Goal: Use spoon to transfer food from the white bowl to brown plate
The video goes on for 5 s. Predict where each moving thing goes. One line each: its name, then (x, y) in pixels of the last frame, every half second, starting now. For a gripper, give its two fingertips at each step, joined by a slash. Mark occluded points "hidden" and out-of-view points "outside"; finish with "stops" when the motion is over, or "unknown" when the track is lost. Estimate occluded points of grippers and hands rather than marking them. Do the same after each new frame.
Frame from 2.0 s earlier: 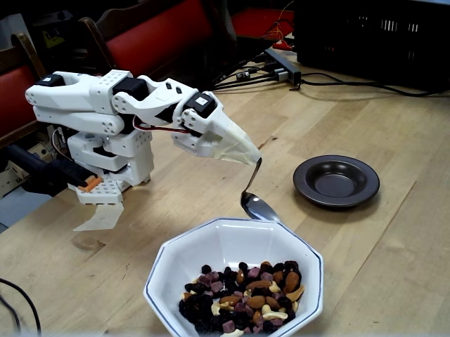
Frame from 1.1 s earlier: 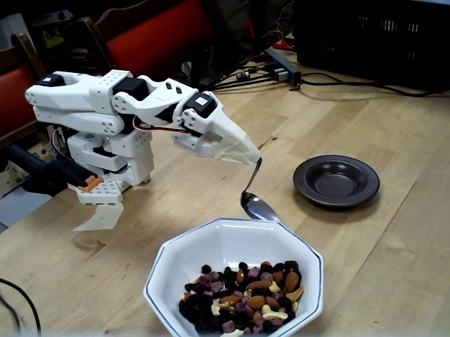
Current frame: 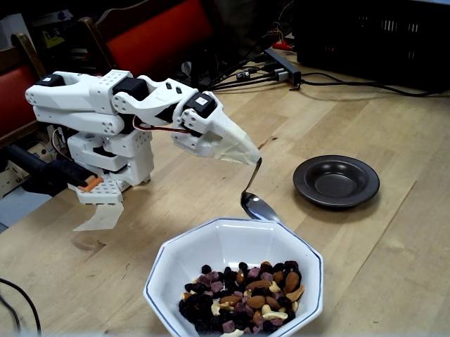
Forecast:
bent metal spoon: (255, 197) (255, 197) (255, 197) (257, 190) (246, 186) (242, 176) (223, 191) (203, 212) (214, 226) (222, 237) (220, 243)
gripper: (255, 169)/(255, 169) (255, 169)/(255, 169) (255, 168)/(255, 168) (257, 148)/(257, 148) (248, 141)/(248, 141) (246, 129)/(246, 129) (233, 136)/(233, 136) (197, 169)/(197, 169) (213, 182)/(213, 182) (220, 192)/(220, 192) (219, 206)/(219, 206)

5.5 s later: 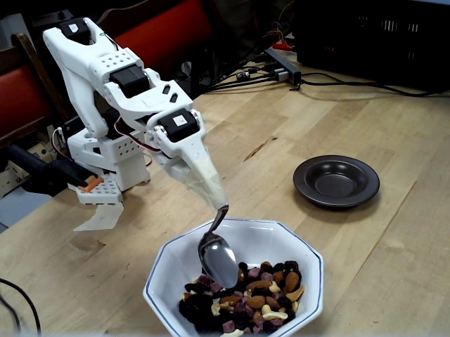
bent metal spoon: (217, 250) (215, 260) (215, 265) (221, 268) (232, 263) (235, 266) (231, 270) (231, 268) (231, 267) (231, 264) (229, 256)
pale cashew piece: (247, 293) (247, 293) (247, 293) (247, 293) hidden hidden (257, 300) (256, 300) (255, 300) (254, 300) (251, 301)
gripper: (219, 209)/(219, 209) (220, 229)/(220, 229) (220, 229)/(220, 229) (235, 233)/(235, 233) (247, 217)/(247, 217) (244, 222)/(244, 222) (235, 235)/(235, 235) (242, 225)/(242, 225) (238, 230)/(238, 230) (238, 231)/(238, 231) (243, 207)/(243, 207)

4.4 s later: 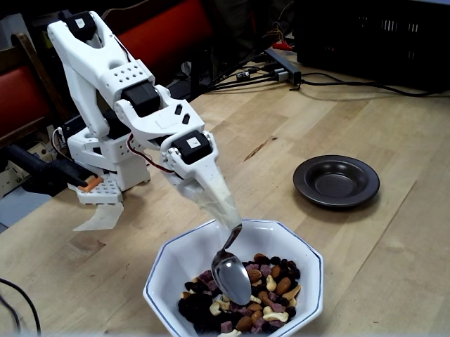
bent metal spoon: (231, 267) (231, 256) (225, 257) (225, 261) (226, 266) (229, 270) (239, 272) (242, 272) (236, 269) (234, 262) (233, 257)
purple dried fruit cube: (235, 307) (233, 305) (233, 305) (233, 306) (234, 307) (237, 307) (249, 304) (253, 302) (249, 297) (247, 290) (247, 285)
pale cashew piece: (255, 300) (251, 301) (251, 301) (251, 301) (252, 301) (253, 300) (259, 296) (259, 294) (255, 290) (253, 283) (253, 279)
gripper: (238, 231)/(238, 231) (242, 214)/(242, 214) (240, 214)/(240, 214) (234, 218)/(234, 218) (235, 218)/(235, 218) (247, 233)/(247, 233) (258, 222)/(258, 222) (247, 234)/(247, 234) (242, 226)/(242, 226) (234, 218)/(234, 218) (233, 212)/(233, 212)

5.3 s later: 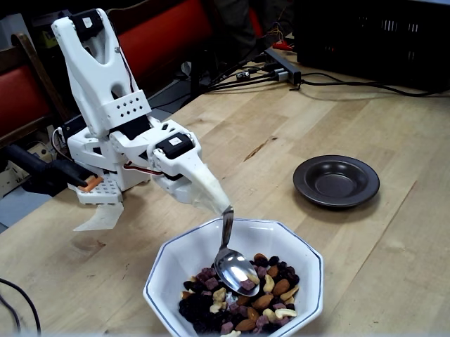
bent metal spoon: (233, 257) (236, 230) (239, 220) (253, 208) (268, 169) (280, 142) (292, 115) (293, 105) (291, 112) (289, 127) (287, 141)
purple dried fruit cube: (247, 285) (253, 256) (257, 248) (272, 237) (290, 195) (302, 164) (314, 133) (314, 120) (310, 127) (308, 143) (305, 159)
pale cashew piece: (253, 279) (258, 250) (262, 241) (277, 230) (293, 189) (303, 158) (312, 128) (311, 117) (308, 124) (305, 140) (302, 155)
gripper: (233, 212)/(233, 212) (230, 182)/(230, 182) (229, 171)/(229, 171) (244, 173)/(244, 173) (268, 113)/(268, 113) (279, 87)/(279, 87) (284, 65)/(284, 65) (285, 57)/(285, 57) (285, 56)/(285, 56) (292, 82)/(292, 82) (294, 97)/(294, 97)

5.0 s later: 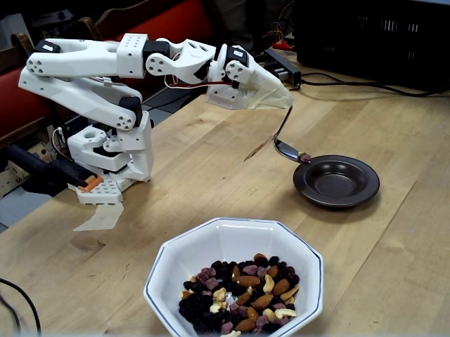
bent metal spoon: (287, 141) (295, 134) (298, 144) (305, 144) (307, 143) (300, 167) (277, 170) (254, 160) (242, 149) stops
purple dried fruit cube: (305, 159) (315, 150) (320, 160) (343, 177) (349, 180) stops
pale cashew piece: (302, 155) (311, 147) (316, 157) (330, 184) (333, 190) stops
gripper: (294, 97)/(294, 97) (299, 85)/(299, 85) (301, 110)/(301, 110) (310, 101)/(310, 101) (310, 101)/(310, 101) (304, 123)/(304, 123) (276, 123)/(276, 123) (243, 111)/(243, 111) (228, 99)/(228, 99) stops

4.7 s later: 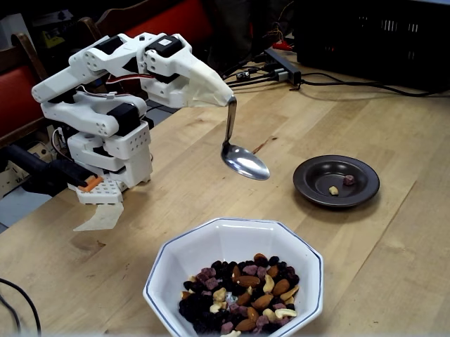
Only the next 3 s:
bent metal spoon: (239, 148) (239, 148) (238, 158) (238, 193) (246, 185) (254, 176) (259, 171)
gripper: (226, 97)/(226, 97) (226, 97)/(226, 97) (226, 98)/(226, 98) (235, 156)/(235, 156) (236, 100)/(236, 100) (236, 94)/(236, 94) (242, 122)/(242, 122)

